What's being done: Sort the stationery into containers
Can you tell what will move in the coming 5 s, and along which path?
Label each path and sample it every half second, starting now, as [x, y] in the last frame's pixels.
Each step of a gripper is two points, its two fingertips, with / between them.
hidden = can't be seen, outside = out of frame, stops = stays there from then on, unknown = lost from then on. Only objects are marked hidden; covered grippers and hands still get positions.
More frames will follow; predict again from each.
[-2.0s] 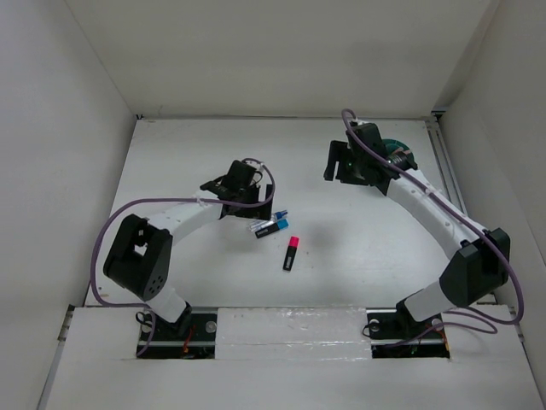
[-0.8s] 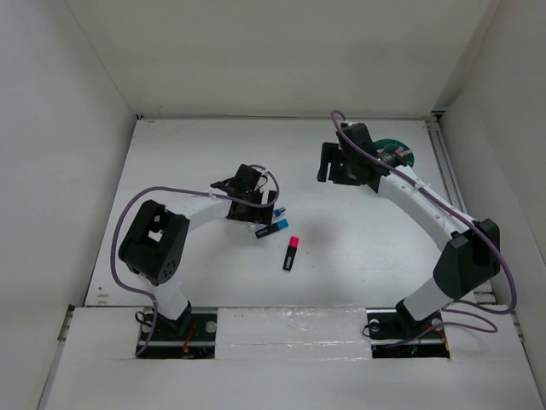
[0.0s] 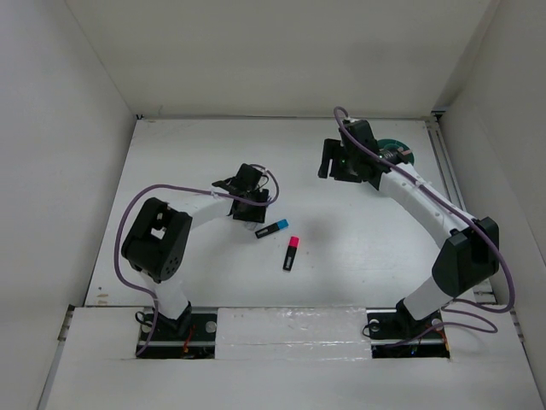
clear spray bottle with blue cap: [258, 213] [255, 208] [259, 198] [273, 174] [272, 171] [273, 168] [274, 167] [274, 167] [275, 166] [321, 145] [376, 139]
robot's left gripper: [250, 219]/[262, 220] [252, 215]/[260, 216] [256, 199]/[264, 200] [269, 176]/[276, 178] [268, 172]/[275, 173] [267, 170]/[275, 172] [269, 171]/[277, 173] [268, 171]/[276, 172] [253, 166]/[282, 172] [244, 165]/[275, 169] [244, 176]/[274, 180]
robot's right gripper: [320, 173]/[341, 175] [321, 172]/[341, 175] [309, 163]/[328, 167] [265, 150]/[282, 155] [263, 150]/[280, 157] [269, 149]/[280, 154] [274, 144]/[284, 149] [273, 145]/[278, 147] [273, 146]/[279, 148] [326, 114]/[332, 115] [376, 119]/[382, 118]

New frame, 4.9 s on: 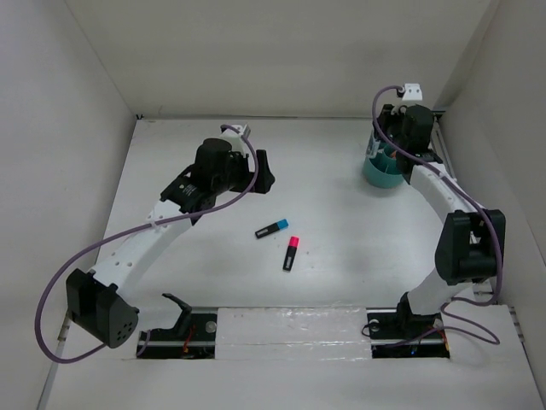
clear spray bottle with blue cap: [375, 139] [379, 139] [379, 143] [377, 146] [374, 154] [374, 155] [374, 155] [374, 155] [374, 155] hidden hidden
robot's left gripper: [243, 174]/[274, 178] [247, 179]/[277, 183] [249, 183]/[278, 187] [251, 184]/[279, 189] [251, 185]/[279, 190] [248, 184]/[277, 188] [228, 191]/[259, 188] [216, 200]/[247, 193] [228, 203]/[259, 200] [246, 212]/[275, 216] [247, 215]/[275, 223]
robot's right gripper: [373, 120]/[379, 120] [376, 122]/[381, 120] [375, 127]/[381, 125] [373, 129]/[378, 127] [370, 136]/[379, 133] [366, 119]/[391, 109] [324, 101]/[356, 94] [295, 169]/[326, 170] [300, 186]/[330, 195] [334, 165]/[363, 176] [333, 170]/[362, 179]

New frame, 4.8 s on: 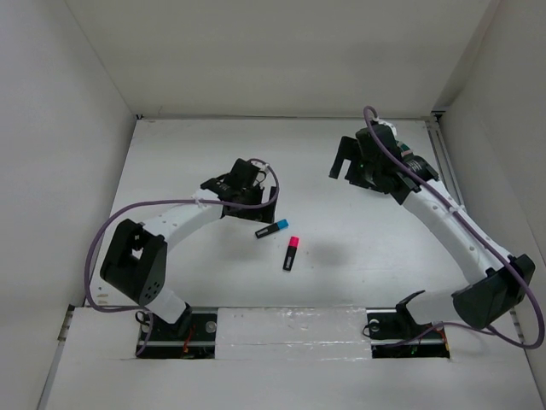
black highlighter with blue cap: [271, 229] [271, 229] [271, 229] [268, 226] [267, 223] [277, 185] [286, 161] [288, 158] [288, 158] [309, 153] [353, 140]
robot's left gripper: [245, 214]/[273, 220] [251, 223]/[277, 233] [252, 222]/[276, 232] [258, 227]/[268, 231] [263, 228]/[268, 230] [275, 184]/[280, 186] [282, 166]/[287, 168] [282, 166]/[287, 168] [282, 167]/[287, 169] [280, 166]/[285, 168] [263, 160]/[294, 169]
robot's right gripper: [333, 170]/[362, 179] [332, 178]/[360, 186] [343, 179]/[371, 187] [343, 179]/[370, 187] [347, 175]/[374, 185] [325, 162]/[345, 172] [288, 148]/[303, 154] [285, 142]/[297, 147] [281, 141]/[288, 144] [283, 142]/[284, 143] [322, 121]/[325, 123]

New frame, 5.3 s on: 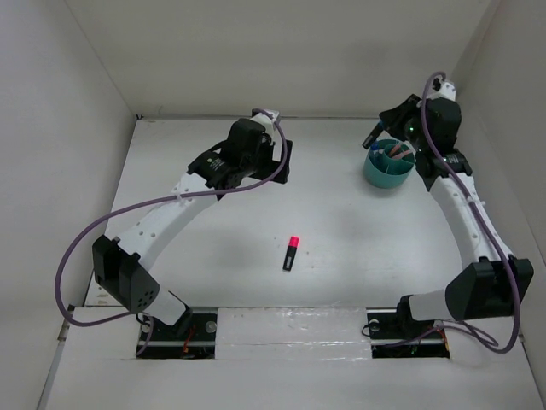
black highlighter with blue cap: [375, 134] hidden hidden hidden hidden hidden hidden [399, 171] hidden hidden hidden
robot's left gripper: [257, 163]/[289, 171] [256, 167]/[288, 174] [254, 180]/[285, 188] [252, 184]/[282, 192] [254, 188]/[284, 197] [255, 188]/[284, 197] [255, 188]/[284, 198] [272, 220]/[300, 230] [274, 245]/[304, 251] [274, 252]/[302, 258] [274, 255]/[296, 260]
robot's right gripper: [382, 113]/[386, 115] [439, 133]/[443, 136] [433, 148]/[436, 151] [422, 149]/[424, 152] [423, 148]/[426, 151] [418, 149]/[426, 160] [417, 146]/[428, 161] [374, 127]/[391, 139] [359, 157]/[377, 166] [366, 152]/[385, 161] [366, 152]/[385, 162]

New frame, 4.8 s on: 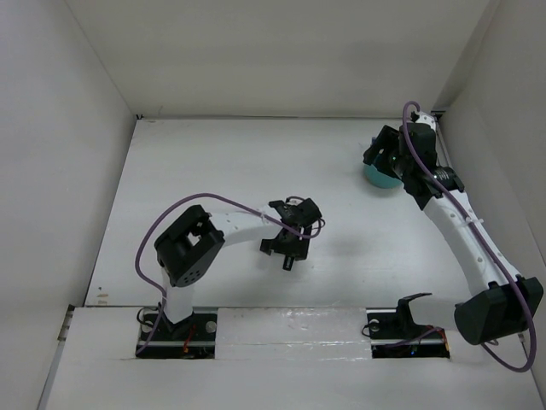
black highlighter with pink cap: [291, 254] [289, 253] [288, 252] [300, 228] [327, 183] [335, 169] [336, 168] [376, 156] [405, 153] [415, 155] [415, 158]
robot's left gripper: [272, 253]/[296, 258] [280, 259]/[293, 263] [284, 263]/[290, 264] [294, 237]/[300, 238] [318, 186]/[324, 188] [328, 178]/[334, 181] [326, 177]/[333, 181] [311, 175]/[342, 191] [301, 190]/[331, 207] stops
robot's right gripper: [366, 152]/[386, 162] [366, 152]/[385, 161] [366, 150]/[386, 159] [352, 155]/[370, 163] [333, 152]/[347, 156] [327, 158]/[332, 159] [328, 157]/[330, 158] [374, 139]/[378, 141] [418, 140]/[422, 143] [417, 144]/[420, 146] [417, 147]/[420, 149]

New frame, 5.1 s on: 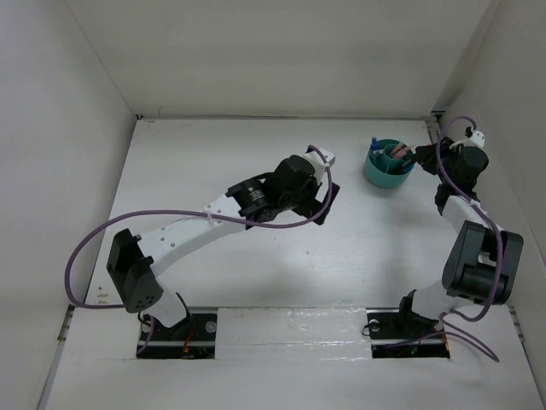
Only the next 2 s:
black highlighter with pink cap: [415, 159] [413, 161] [401, 169] stops
robot's left gripper: [300, 192]/[329, 210] [300, 192]/[329, 210] [300, 192]/[329, 211] [299, 183]/[329, 200] [243, 111]/[278, 103]
robot's right gripper: [417, 147]/[421, 149] [415, 152]/[419, 154] [411, 150]/[419, 155] [409, 143]/[426, 153] [393, 85]/[422, 96]

